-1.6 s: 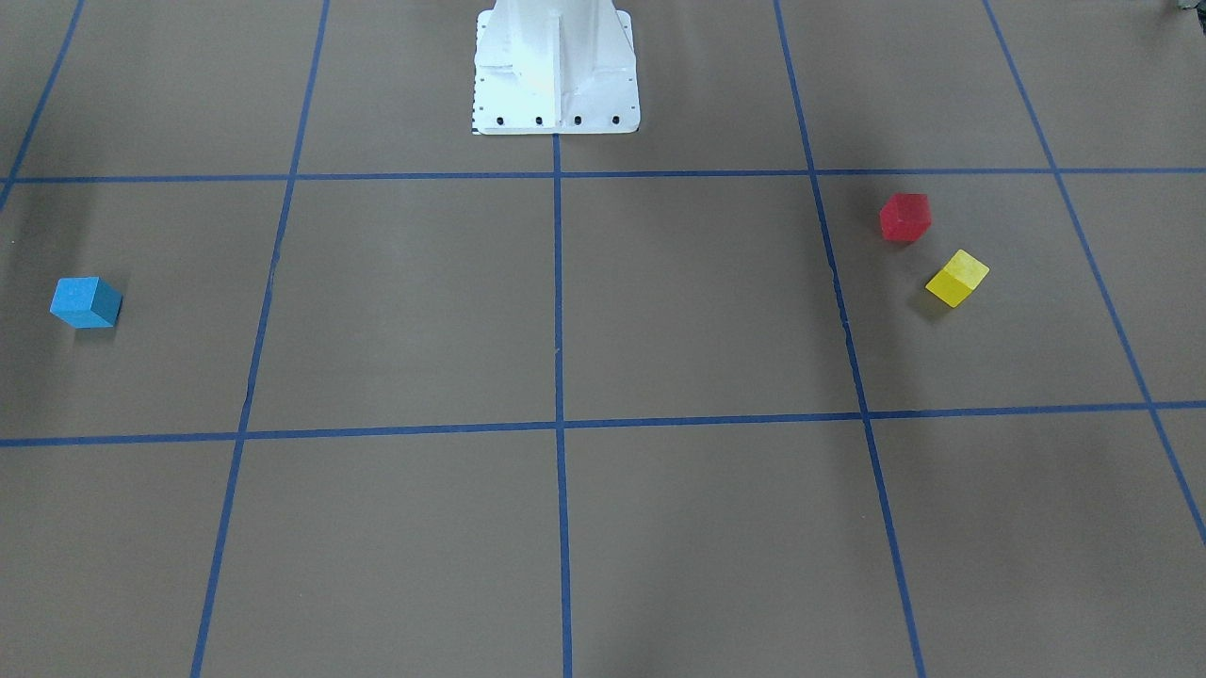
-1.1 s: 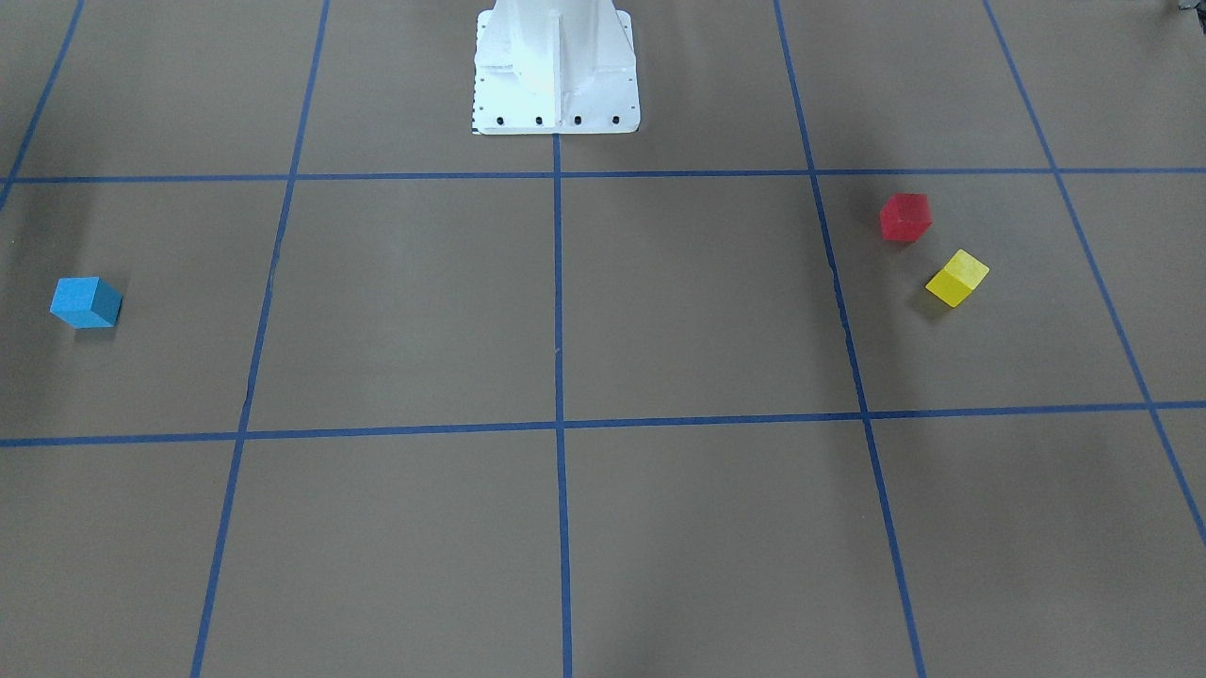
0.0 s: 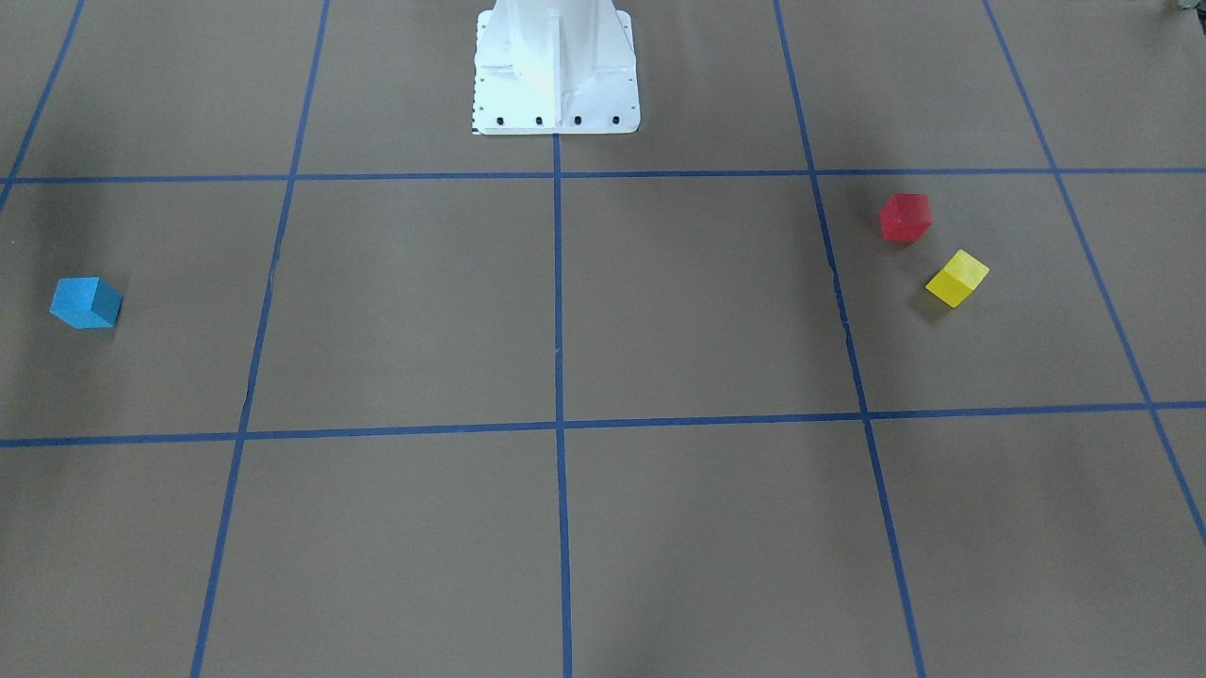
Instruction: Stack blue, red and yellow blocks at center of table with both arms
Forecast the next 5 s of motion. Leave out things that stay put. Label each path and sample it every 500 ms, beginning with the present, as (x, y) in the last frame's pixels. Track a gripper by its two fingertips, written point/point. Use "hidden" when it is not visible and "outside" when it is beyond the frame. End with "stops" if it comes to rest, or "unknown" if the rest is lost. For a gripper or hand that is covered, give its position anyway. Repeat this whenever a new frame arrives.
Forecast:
blue block: (87, 303) (87, 303) (87, 303) (85, 304) (82, 304) (79, 305) (87, 301) (206, 303) (400, 309) (515, 315) (541, 320)
robot's right gripper: outside (6, 297)/outside (51, 301)/outside (80, 298)/(10, 311) (103, 296)/(34, 308) (101, 300)/(35, 309) (106, 302)/(67, 307) (170, 300)/(127, 308) (418, 302)/(374, 307) (553, 323)/(513, 326) (567, 321)/(530, 323)

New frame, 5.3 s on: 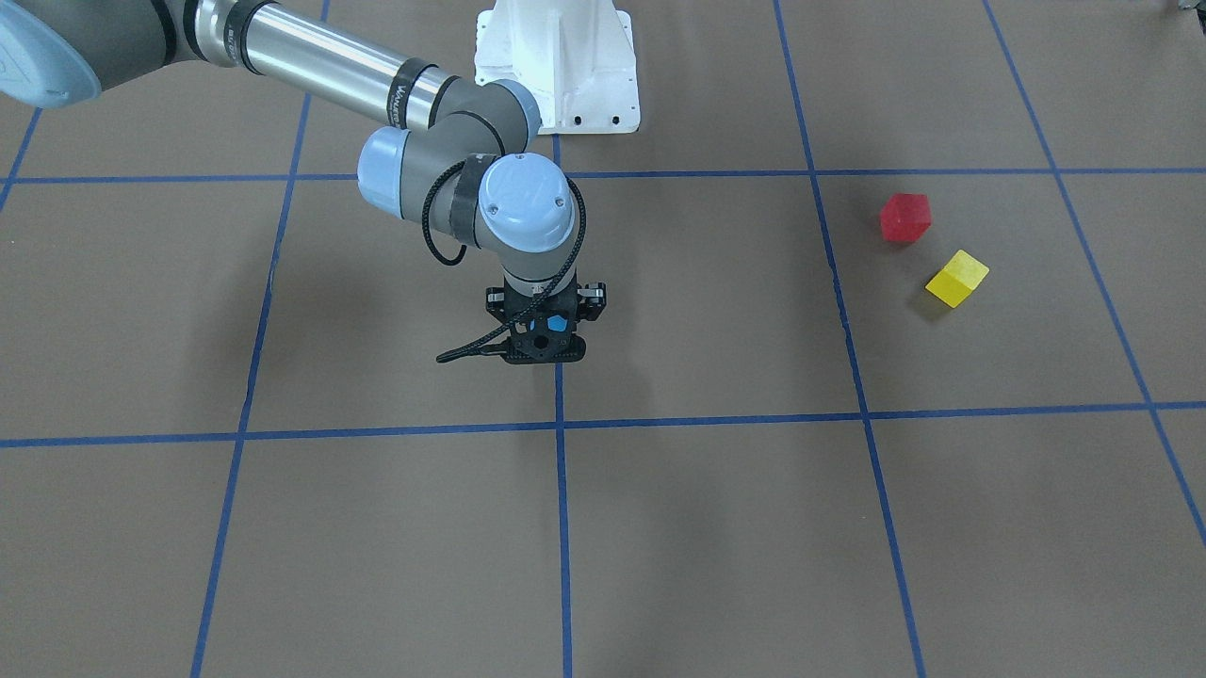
red block: (904, 217) (904, 217) (904, 217) (904, 217) (904, 217) (904, 217) (904, 217) (904, 217) (904, 217) (904, 201) (904, 184)
robot's left gripper: outside outside outside (1200, 237)/(1129, 237) (1082, 195)/(1018, 193) (993, 197)/(933, 199) (942, 205)/(884, 207) (939, 217)/(880, 215) (946, 220)/(888, 217) (932, 224)/(880, 220) (927, 213)/(893, 211)
robot's right gripper: (569, 324)/(532, 325) (580, 322)/(535, 323) (597, 312)/(530, 315) (481, 314)/(403, 319) (316, 338)/(229, 352) (261, 345)/(173, 360) (253, 346)/(166, 360) stops

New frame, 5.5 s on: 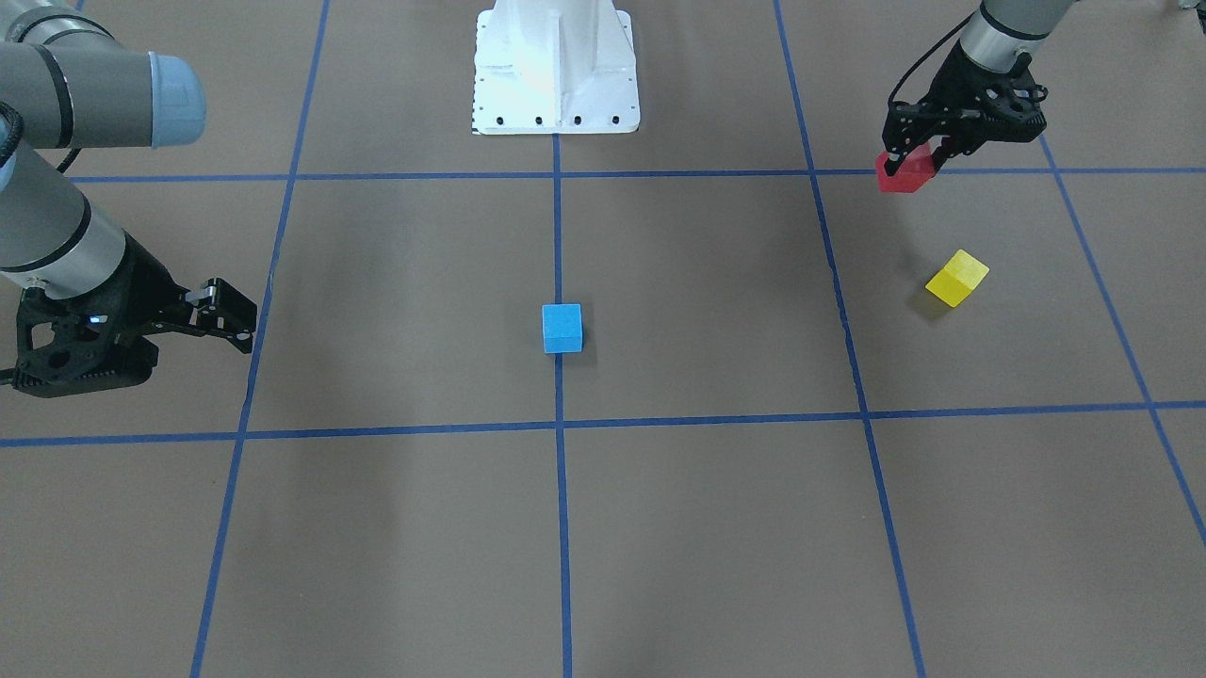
red block: (904, 169) (831, 187) (687, 230) (587, 264) (573, 283) (559, 303) (556, 310) (560, 311) stops
robot's left gripper: (921, 177)/(886, 175) (819, 192)/(777, 192) (670, 220)/(623, 221) (605, 287)/(560, 287) (582, 310)/(540, 312) (570, 320)/(530, 321) (574, 325)/(534, 326) (582, 326)/(541, 328) stops
robot's right gripper: (249, 345)/(161, 358) (222, 350)/(132, 364) (71, 356)/outside outside outside stops

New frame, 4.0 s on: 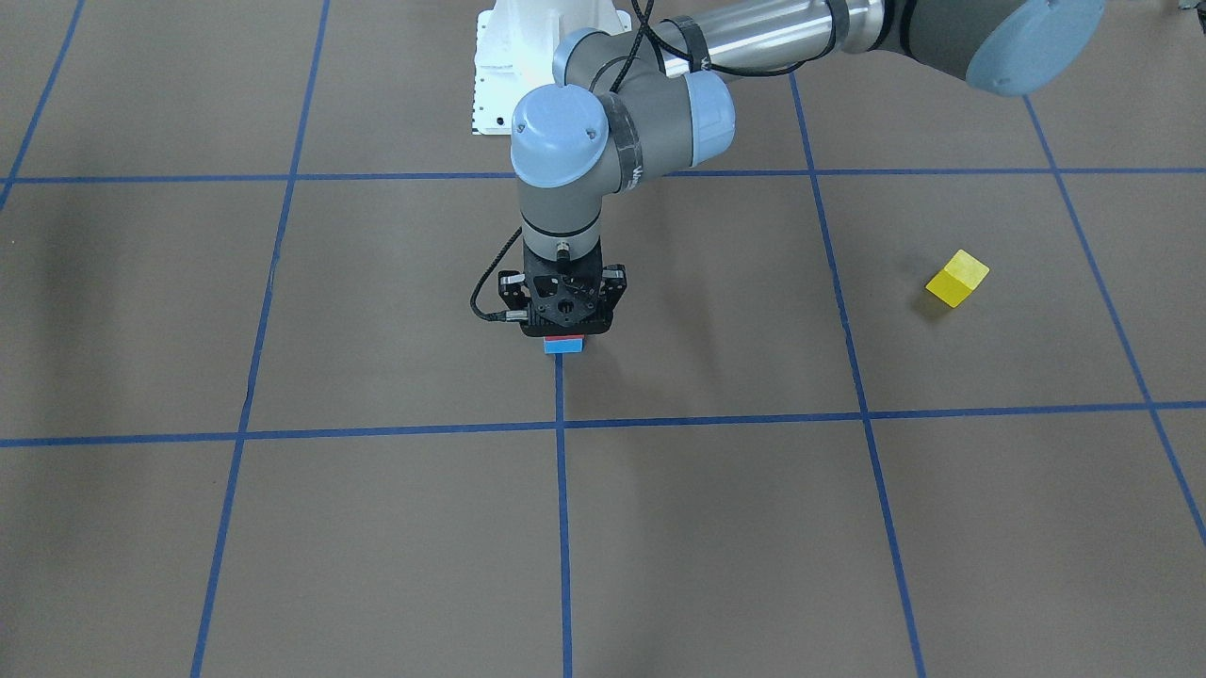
robot's left gripper: (583, 326)/(543, 328) (583, 325)/(543, 326) (590, 325)/(550, 327) (589, 321)/(548, 323) (585, 319)/(545, 320) (596, 316)/(536, 319) (616, 284)/(541, 283) (865, 267)/(786, 258) (1008, 265)/(933, 250) (1008, 279)/(942, 252) (998, 291)/(937, 261)

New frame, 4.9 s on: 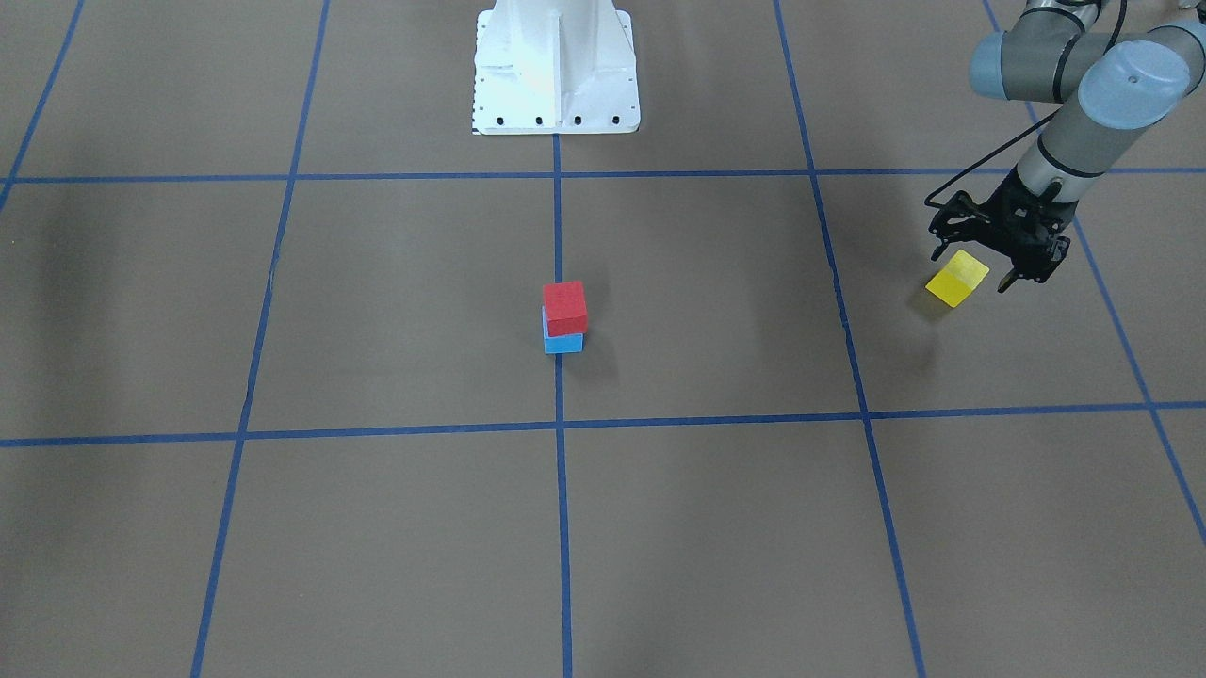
yellow block: (957, 279) (957, 279) (957, 279) (957, 279) (955, 275) (945, 259) (919, 243) (783, 233) (648, 222) (580, 253) (557, 272)
robot's left gripper: (999, 290)/(937, 261) (1000, 292)/(939, 263) (1003, 295)/(942, 267) (1000, 297)/(941, 270) (988, 294)/(933, 268) (962, 279)/(930, 263) (950, 253)/(913, 236) (841, 224)/(795, 215) (627, 235)/(580, 237) (576, 265)/(532, 269) (576, 275)/(533, 280)

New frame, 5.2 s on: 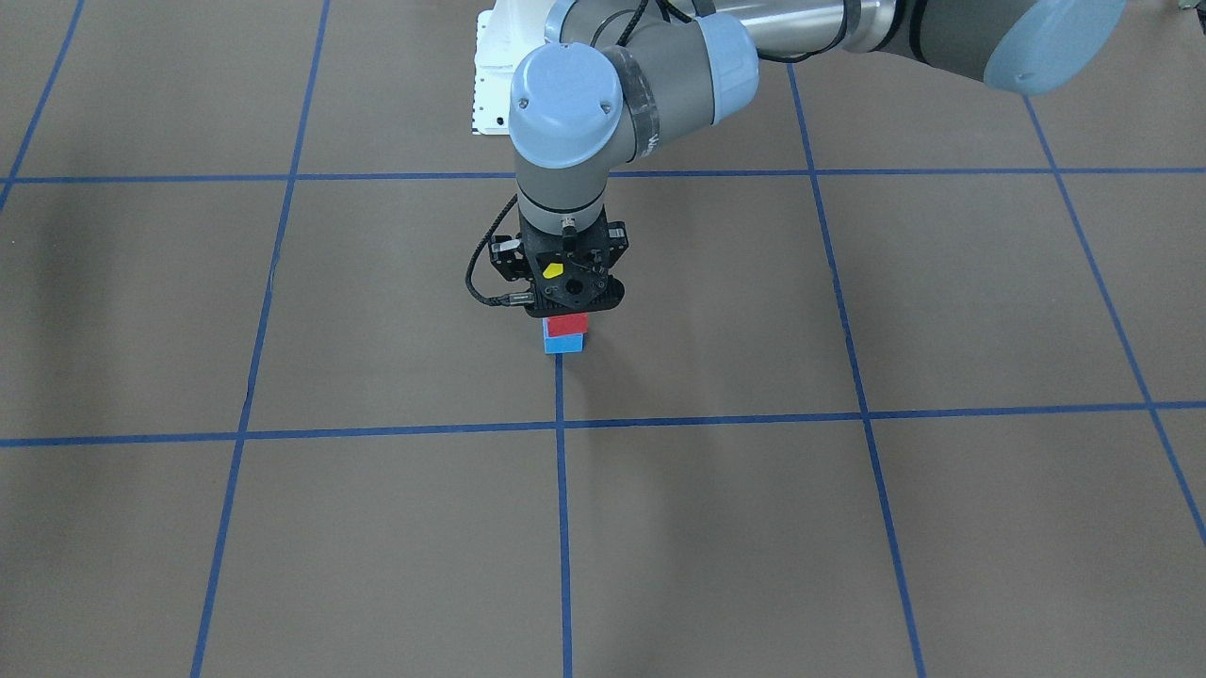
robot's left gripper: (578, 281)/(536, 286) (585, 290)/(543, 295) (587, 293)/(545, 298) (585, 293)/(543, 298) (591, 293)/(549, 298) (589, 292)/(548, 297) (587, 291)/(546, 295) (585, 290)/(543, 294) (597, 283)/(525, 290) (682, 261)/(605, 262) (1014, 286)/(934, 280)

